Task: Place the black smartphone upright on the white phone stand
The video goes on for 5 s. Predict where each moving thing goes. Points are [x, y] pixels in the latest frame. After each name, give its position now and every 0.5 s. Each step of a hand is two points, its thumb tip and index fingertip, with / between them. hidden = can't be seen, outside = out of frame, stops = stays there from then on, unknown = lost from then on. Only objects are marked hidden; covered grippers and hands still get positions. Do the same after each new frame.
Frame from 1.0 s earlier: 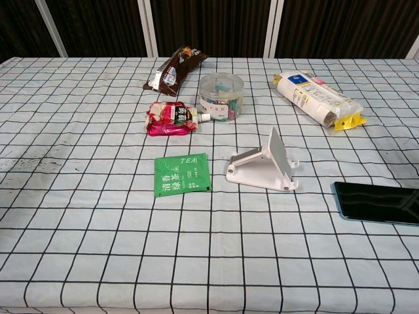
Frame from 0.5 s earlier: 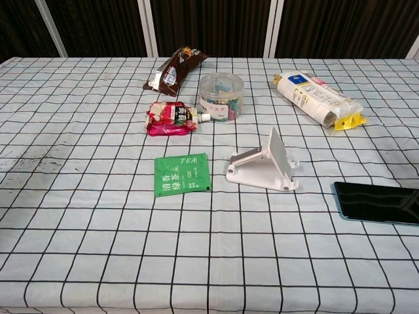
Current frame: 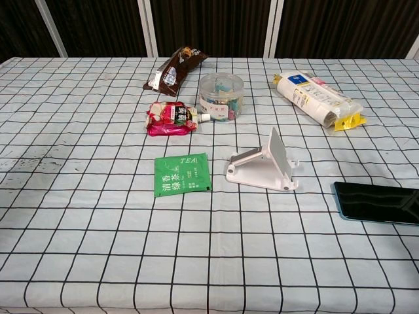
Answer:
black smartphone: [382, 203] [382, 203] [382, 203] [382, 203] [382, 204] [382, 204] [382, 205] [383, 203] [378, 174] [357, 132] [310, 111]
five-fingered robot hand: outside [382, 215]/[359, 143] [379, 222]/[358, 157] [378, 225]/[361, 172] [377, 227]/[363, 182] [375, 225]/[363, 183] [375, 226]/[363, 184] [376, 224]/[363, 182] [370, 190]/[363, 149] [347, 139]/[348, 103] [304, 114]/[305, 81]

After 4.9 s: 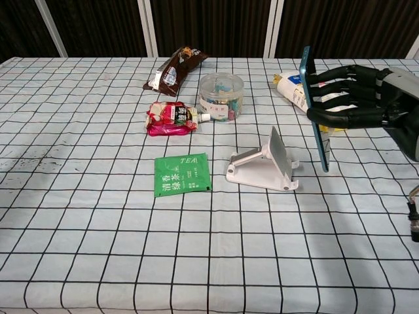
black smartphone: [315, 111] [293, 114] [289, 122] [287, 128] [285, 133] [283, 137] [281, 139] [277, 138] stops
five-fingered robot hand: [308, 113]/[310, 80] [286, 116]/[288, 84] [281, 122]/[284, 94] [279, 128]/[282, 99] [277, 134]/[279, 105] [275, 138]/[277, 108] [273, 144]/[275, 111] [272, 148]/[286, 106] [274, 152]/[306, 95] [305, 146]/[337, 87] [390, 125]/[418, 69]

